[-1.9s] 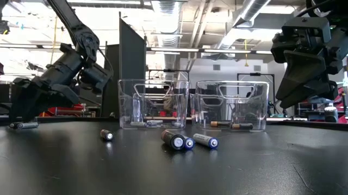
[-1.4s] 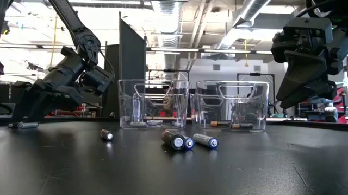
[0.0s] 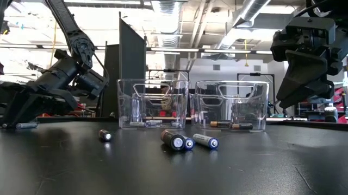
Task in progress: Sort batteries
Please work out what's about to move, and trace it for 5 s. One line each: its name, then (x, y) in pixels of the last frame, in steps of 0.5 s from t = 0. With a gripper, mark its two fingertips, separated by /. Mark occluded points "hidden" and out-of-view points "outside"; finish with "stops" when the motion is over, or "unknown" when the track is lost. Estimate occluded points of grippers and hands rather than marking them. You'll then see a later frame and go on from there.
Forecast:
black and copper battery: (9, 126) (7, 126) (6, 126) (5, 126) (4, 126) (4, 127) (12, 125) (29, 120) (86, 93) (145, 63) (184, 70)
left gripper: (2, 125)/(11, 127) (4, 125)/(11, 127) (5, 126)/(10, 127) (3, 126)/(9, 128) (2, 126)/(7, 128) (1, 127)/(7, 128) (10, 125)/(15, 126) (28, 120)/(33, 120) (84, 93)/(88, 93) (143, 65)/(147, 63) (183, 71)/(186, 70)
right gripper: (276, 98)/(281, 107) (276, 98)/(280, 106) (276, 98)/(280, 106) (276, 97)/(280, 106) (276, 96)/(279, 106) (276, 96)/(279, 106) (276, 96)/(279, 106) (276, 96)/(279, 106) (275, 96)/(279, 106) (274, 97)/(278, 106) (268, 97)/(273, 106)

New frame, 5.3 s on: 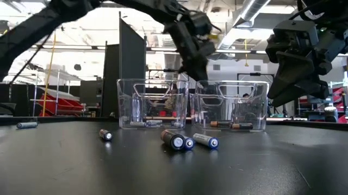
black and copper battery: (205, 87) (214, 116) (220, 123) stops
left gripper: (203, 88)/(207, 87) (212, 118)/(216, 116) (210, 120)/(220, 119) (194, 99)/(202, 98) (177, 78)/(183, 77) (148, 71)/(154, 70) (100, 83)/(108, 83) (52, 96)/(62, 95) (24, 121)/(35, 119) (25, 123)/(37, 122) (24, 123)/(36, 122)

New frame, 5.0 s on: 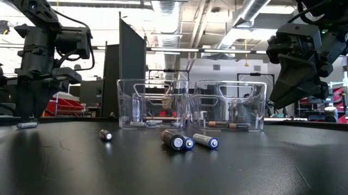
silver and blue battery: (27, 126) (27, 126) (24, 126) (37, 120) (84, 93) (124, 88) (157, 105) (161, 121) stops
left gripper: (24, 123)/(36, 122) (25, 126)/(35, 129) (27, 126)/(34, 129) (39, 120)/(46, 123) (84, 92)/(89, 94) (124, 87)/(128, 89) (157, 105)/(162, 106) (162, 120)/(165, 122) (159, 120)/(167, 122) (150, 78)/(158, 79) (134, 56)/(140, 55)
right gripper: (270, 99)/(275, 108) (270, 99)/(275, 108) (269, 99)/(274, 107) (269, 99)/(274, 107) (269, 99)/(274, 107) (269, 98)/(274, 107) (269, 98)/(274, 107) (269, 98)/(274, 107) (269, 98)/(274, 107) (273, 98)/(279, 108) (276, 93)/(282, 103)

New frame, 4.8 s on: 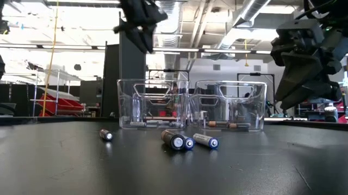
silver and blue battery: (206, 141) (206, 141) (206, 141) (206, 141) (206, 141) (206, 141) (206, 141) (225, 144) (322, 148) hidden hidden
left gripper: (145, 54)/(152, 53) (118, 61)/(123, 58) (94, 75)/(97, 71) (75, 80)/(78, 76) (66, 79)/(69, 75) (63, 81)/(66, 77) (62, 83)/(65, 79) stops
right gripper: (275, 99)/(282, 108) (278, 85)/(284, 97) (254, 67)/(262, 76) (215, 85)/(226, 90) (194, 110)/(212, 115) (193, 117)/(217, 123) (195, 128)/(218, 132) (203, 141)/(224, 141) (211, 144)/(230, 143) outside outside

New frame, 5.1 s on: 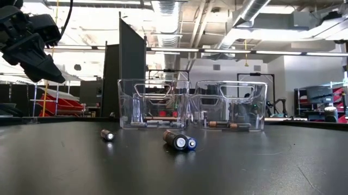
left gripper: (62, 83)/(65, 80) (63, 83)/(67, 80) (66, 81)/(69, 78) (67, 80)/(70, 76) (67, 79)/(70, 76) (68, 78)/(71, 74) stops

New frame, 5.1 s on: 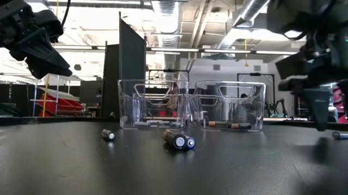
silver and blue battery: (344, 135) (329, 134) (324, 132) (301, 121) (232, 84) (159, 56) (139, 69) (149, 102) (154, 123) stops
right gripper: (321, 131)/(347, 133) (321, 135)/(343, 138) (320, 134)/(326, 135) (297, 122)/(301, 123) (229, 81)/(233, 83) (157, 53)/(160, 55) (135, 64)/(140, 67) (142, 93)/(150, 96) (147, 100)/(157, 103) (149, 75)/(158, 79) (164, 47)/(171, 50)

